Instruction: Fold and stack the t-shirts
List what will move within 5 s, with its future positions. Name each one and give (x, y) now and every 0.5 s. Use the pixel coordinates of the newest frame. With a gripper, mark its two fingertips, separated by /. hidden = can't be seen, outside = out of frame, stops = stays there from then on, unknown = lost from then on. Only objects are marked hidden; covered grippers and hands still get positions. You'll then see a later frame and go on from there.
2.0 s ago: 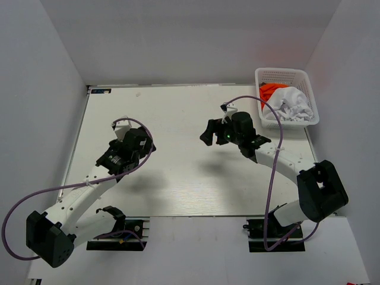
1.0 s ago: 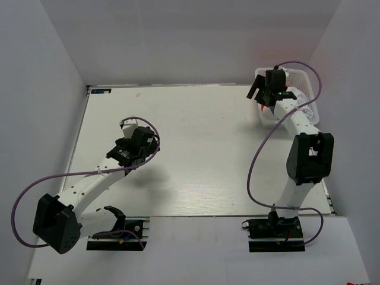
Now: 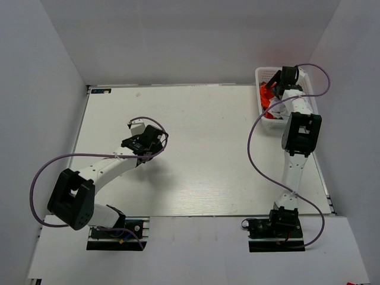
orange t-shirt: (274, 99) (277, 89) (284, 66) (291, 50) (280, 84) (275, 96) stops
white t-shirt: (290, 105) (289, 99) (290, 86) (300, 71) (292, 94) (288, 102) stops
robot's left gripper: (137, 154)/(155, 147) (137, 153)/(155, 146) (138, 152)/(156, 144) (137, 152)/(155, 144) (138, 153)/(156, 144) (139, 153)/(156, 145) (141, 156)/(158, 149) (143, 157)/(160, 151) (143, 157)/(161, 151) stops
robot's right gripper: (270, 88)/(283, 98) (276, 93)/(277, 93) (297, 54)/(298, 54) (307, 36)/(308, 36) (298, 60)/(301, 62) (288, 72)/(305, 80) (278, 75)/(295, 79) (270, 85)/(287, 84) (269, 85)/(287, 83) (266, 89)/(283, 85) (264, 93)/(274, 90)

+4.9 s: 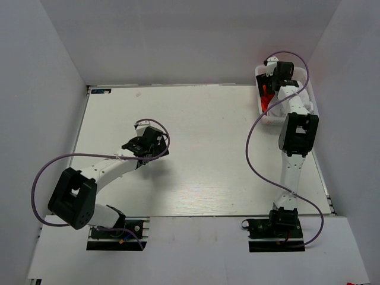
orange t-shirt: (274, 96) (272, 94) (275, 79) (279, 67) (286, 50) (245, 60) (180, 107) (176, 139) (175, 148) stops
white t-shirt: (290, 101) (289, 101) (282, 94) (281, 100) stops
robot's left gripper: (146, 156)/(163, 150) (148, 156)/(165, 151) (149, 155)/(166, 150) (150, 153)/(167, 148) (150, 153)/(168, 147) (147, 151)/(165, 145) (135, 155)/(152, 145) (132, 161)/(149, 151) (132, 191)/(149, 181) (139, 189)/(145, 186) (143, 158)/(143, 158)
robot's right gripper: (261, 92)/(277, 87) (271, 88)/(271, 88) (285, 55)/(286, 55) (301, 33)/(301, 33) (309, 12)/(310, 12) (256, 13)/(257, 12) (186, 78)/(186, 78) (195, 118)/(209, 111) (206, 149)/(221, 143) (208, 164)/(221, 158) (214, 143)/(214, 143)

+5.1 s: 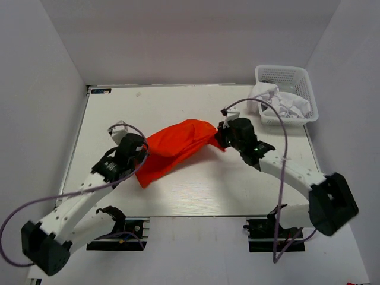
orange t-shirt: (176, 146) (184, 132) (195, 122) (203, 143) (201, 145) (201, 145) (201, 145) (201, 144) (197, 139) (190, 133) (190, 133)
robot's left gripper: (144, 150)/(144, 150) (122, 106)/(122, 106) (108, 92)/(108, 92) (129, 136)/(142, 127) (136, 125)/(153, 117) (178, 151)/(194, 153) (182, 155)/(187, 156) (182, 148)/(182, 148) (167, 96)/(167, 96) (131, 85)/(147, 85) (132, 104)/(151, 102)
robot's right gripper: (216, 135)/(216, 135) (253, 88)/(253, 88) (273, 74)/(273, 74) (221, 92)/(222, 91) (211, 105)/(229, 102) (218, 149)/(233, 151) (213, 159)/(227, 160) (215, 161)/(229, 162) (215, 162)/(230, 161) (214, 157)/(228, 156) (217, 156)/(233, 155)

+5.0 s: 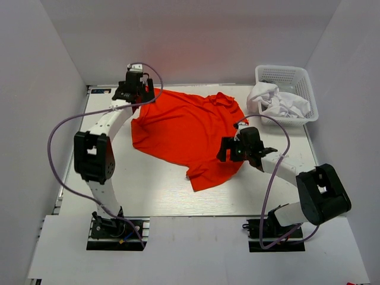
orange t-shirt: (190, 133) (190, 133) (189, 133) (188, 134) (194, 136) (195, 135) (195, 135) (195, 135) (195, 135) (193, 127) (186, 101)
robot's left gripper: (131, 100)/(149, 99) (138, 141)/(154, 139) (123, 143)/(134, 138) (101, 164)/(110, 154) (115, 160)/(128, 146) (121, 172)/(130, 159) (126, 171)/(129, 167) (131, 163)/(131, 163) (129, 165)/(129, 165) (127, 148)/(127, 148) (105, 85)/(105, 85)
robot's right gripper: (217, 156)/(233, 155) (217, 161)/(233, 160) (220, 160)/(236, 161) (229, 158)/(246, 162) (238, 148)/(255, 152) (234, 134)/(251, 137) (237, 164)/(255, 166) (222, 192)/(238, 187) (230, 188)/(232, 188) (232, 152)/(232, 152) (259, 77)/(259, 77)

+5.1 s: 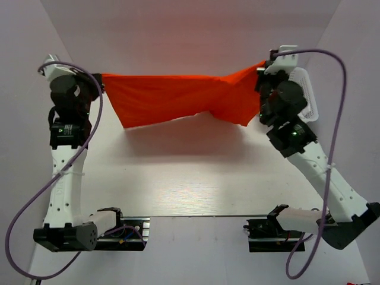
orange t-shirt: (185, 97) (207, 98) (197, 151) (183, 163) (182, 149) (183, 152) (183, 157) (183, 158) (183, 158) (185, 147) (184, 140)
robot's left gripper: (98, 74)/(98, 74) (49, 56)/(49, 56) (64, 63)/(64, 63) (120, 123)/(120, 123) (121, 116)/(121, 116) (117, 119)/(117, 119) (114, 135)/(114, 135) (102, 151)/(115, 137) (121, 135)/(134, 123) (121, 132)/(133, 120) (116, 128)/(128, 116)
robot's right gripper: (268, 63)/(268, 63) (364, 37)/(364, 37) (293, 36)/(293, 36) (226, 98)/(226, 98) (219, 100)/(219, 100) (225, 114)/(225, 114) (231, 143)/(231, 143) (223, 150)/(239, 151) (213, 129)/(230, 130) (215, 117)/(231, 120) (219, 114)/(234, 115)

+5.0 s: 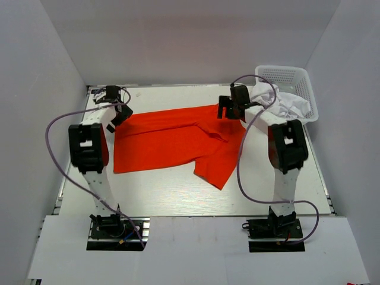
orange t-shirt: (183, 139) (183, 139) (183, 139) (183, 139) (183, 139) (184, 139) (183, 138) (181, 133) (181, 128) stops
robot's left gripper: (115, 129)/(127, 118) (110, 170)/(121, 154) (113, 172)/(121, 160) (115, 169)/(117, 166) (118, 169)/(118, 169) (118, 169)/(118, 169) (119, 168)/(119, 168) (119, 150)/(119, 150) (117, 140)/(117, 140) (107, 134)/(116, 120) (118, 127)/(129, 113)
robot's right gripper: (219, 115)/(235, 116) (219, 133)/(235, 134) (218, 138)/(235, 139) (221, 149)/(239, 150) (214, 178)/(230, 176) (216, 183)/(220, 182) (215, 168)/(215, 168) (217, 130)/(217, 130) (220, 104)/(220, 104) (210, 101)/(226, 100) (210, 119)/(226, 119)

